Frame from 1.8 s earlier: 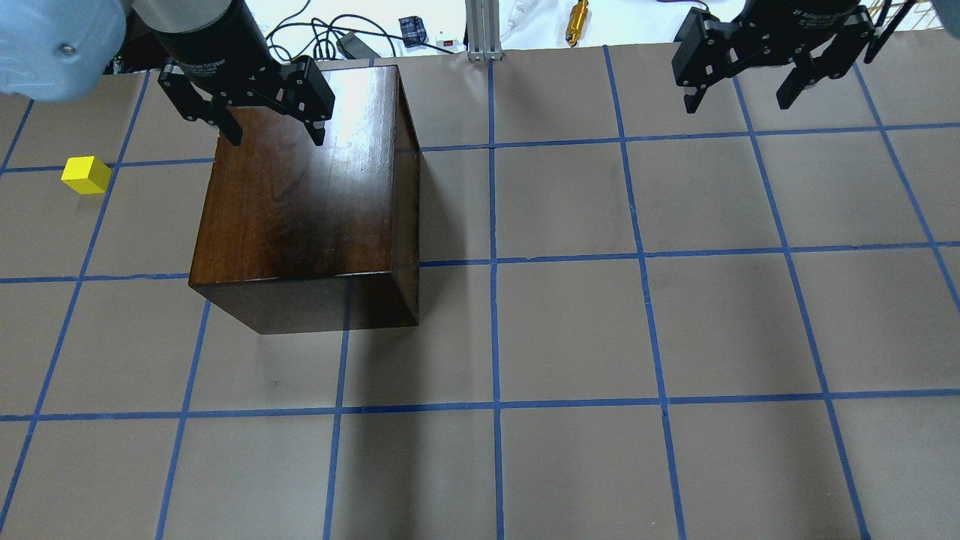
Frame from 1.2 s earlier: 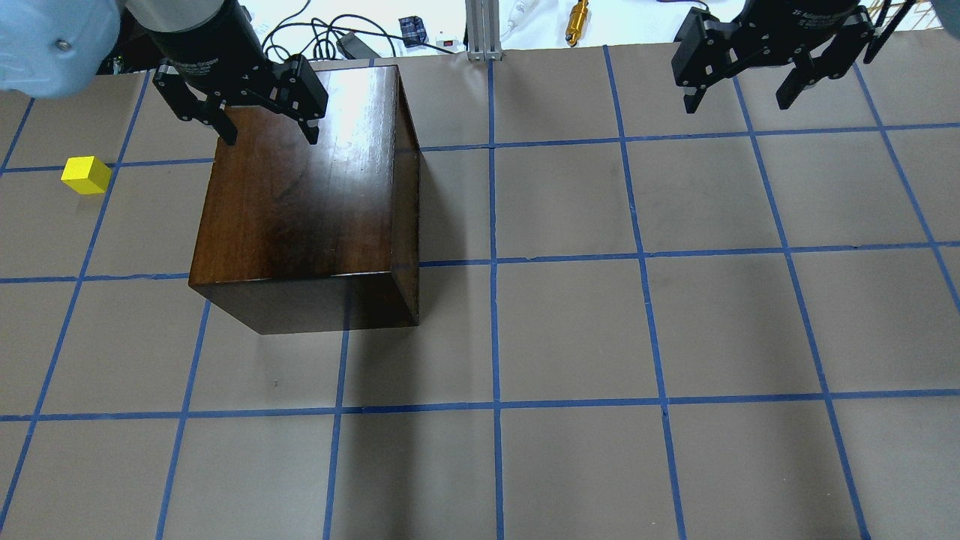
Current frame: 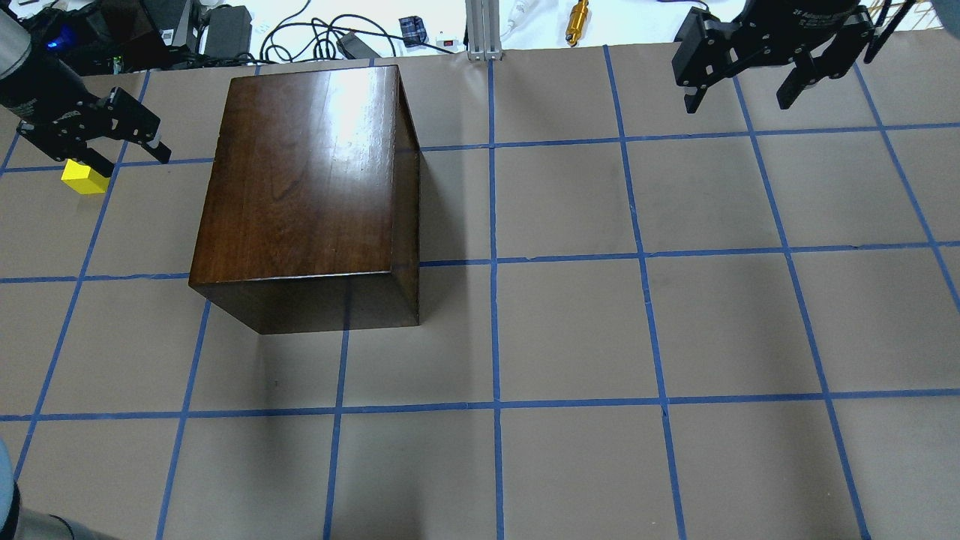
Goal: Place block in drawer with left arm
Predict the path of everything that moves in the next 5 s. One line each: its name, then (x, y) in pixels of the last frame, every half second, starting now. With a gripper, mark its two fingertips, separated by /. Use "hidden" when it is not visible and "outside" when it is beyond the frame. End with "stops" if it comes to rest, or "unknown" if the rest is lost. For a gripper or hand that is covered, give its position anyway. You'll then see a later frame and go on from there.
wooden drawer: hidden hidden hidden hidden hidden hidden hidden (262, 197) (250, 198) (239, 199) (228, 201)
robot's left gripper: (115, 171)/(168, 159) (142, 191)/(186, 177) (161, 204)/(203, 189) (166, 209)/(208, 192) (177, 212)/(218, 196) (179, 211)/(220, 196) (174, 208)/(215, 194) (160, 212)/(201, 197) (151, 213)/(191, 198) (140, 215)/(180, 200) (128, 221)/(168, 205)

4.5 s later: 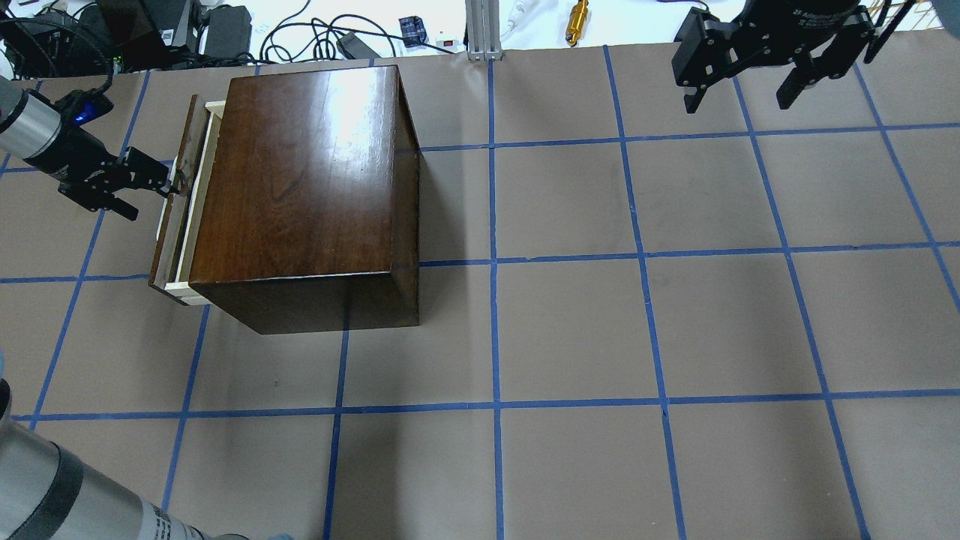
wooden drawer: (238, 199) (228, 201) (221, 201) (215, 202) (210, 202) stops
robot's left gripper: (139, 216)/(179, 200) (128, 221)/(167, 205) (122, 223)/(161, 207) (115, 223)/(154, 206) (108, 224)/(148, 207) (107, 223)/(146, 207) (106, 225)/(145, 208) (98, 224)/(137, 207) (84, 210)/(125, 192) (42, 187)/(87, 174) (6, 167)/(51, 178)

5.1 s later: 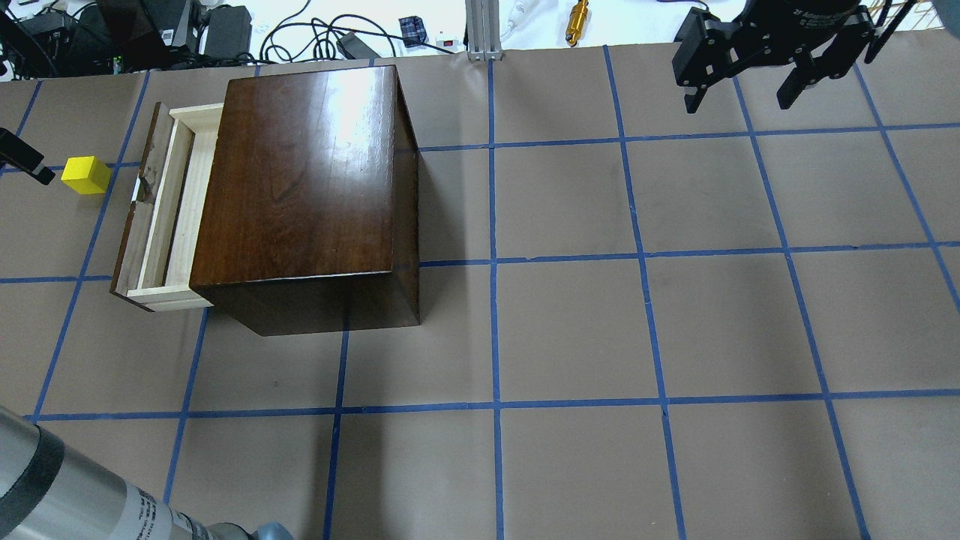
yellow block: (87, 175) (87, 175) (87, 175) (87, 175) (87, 175) (87, 175) (88, 175) (88, 175) (88, 175) (85, 173) (78, 147)
robot's left gripper: (4, 165)/(48, 179) (9, 151)/(35, 182) (34, 150)/(38, 187) (65, 148)/(58, 187) (86, 147)/(77, 186) (85, 153)/(75, 192) (88, 155)/(79, 193) (92, 160)/(83, 196) (94, 166)/(87, 195) (89, 166)/(84, 189) (67, 151)/(61, 174)

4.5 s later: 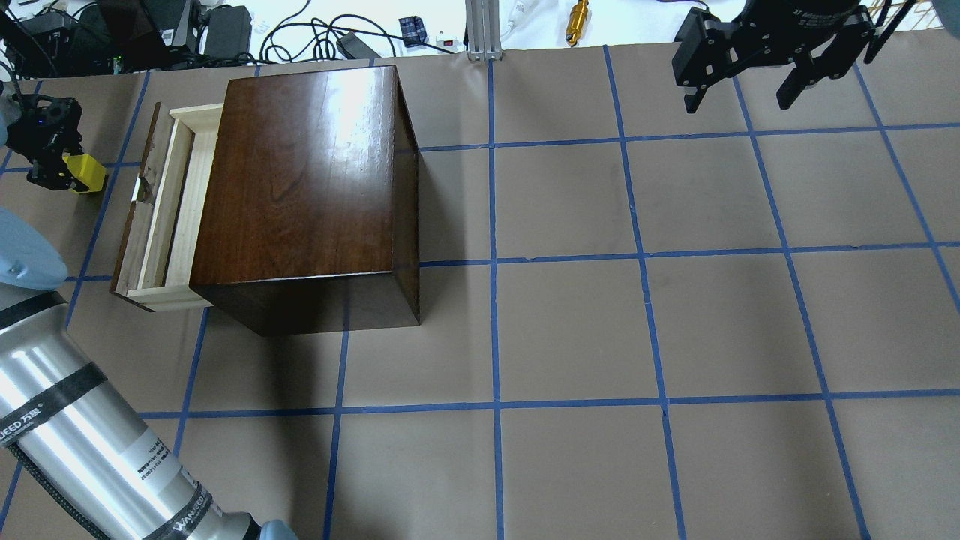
yellow block: (84, 172) (77, 146) (71, 119) (101, 106) (150, 116) (169, 143) (178, 165) (183, 179) (188, 190) (195, 193) (195, 193)
robot's left gripper: (88, 166)/(83, 188) (66, 150)/(60, 173) (61, 116)/(51, 141) (112, 91)/(99, 117) (160, 111)/(148, 136) (178, 140)/(167, 165) (187, 161)/(177, 187) (191, 171)/(182, 197) (194, 177)/(186, 203) (191, 169)/(178, 212) (163, 137)/(152, 181)

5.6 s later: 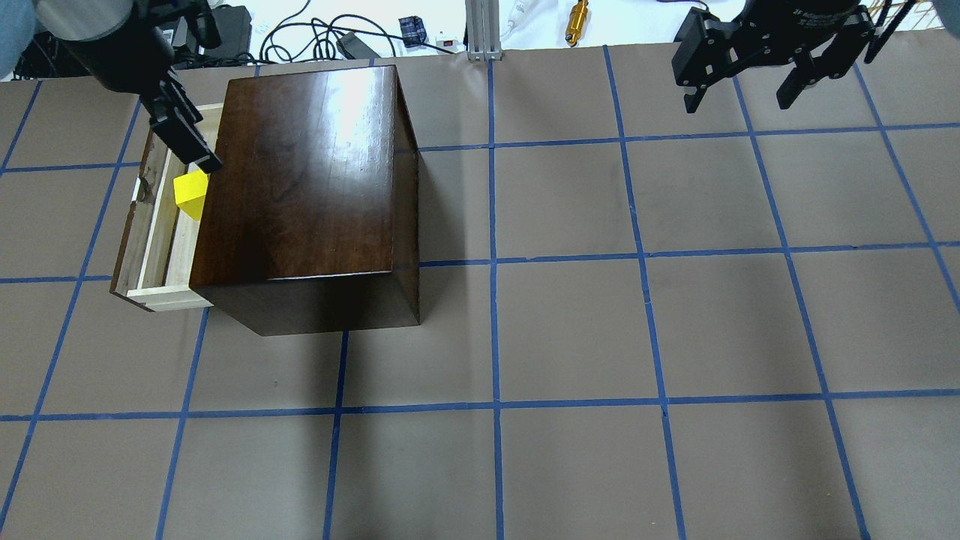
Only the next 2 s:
robot's left gripper: (200, 127)/(219, 169) (221, 149)/(270, 177) (236, 146)/(307, 157) stops

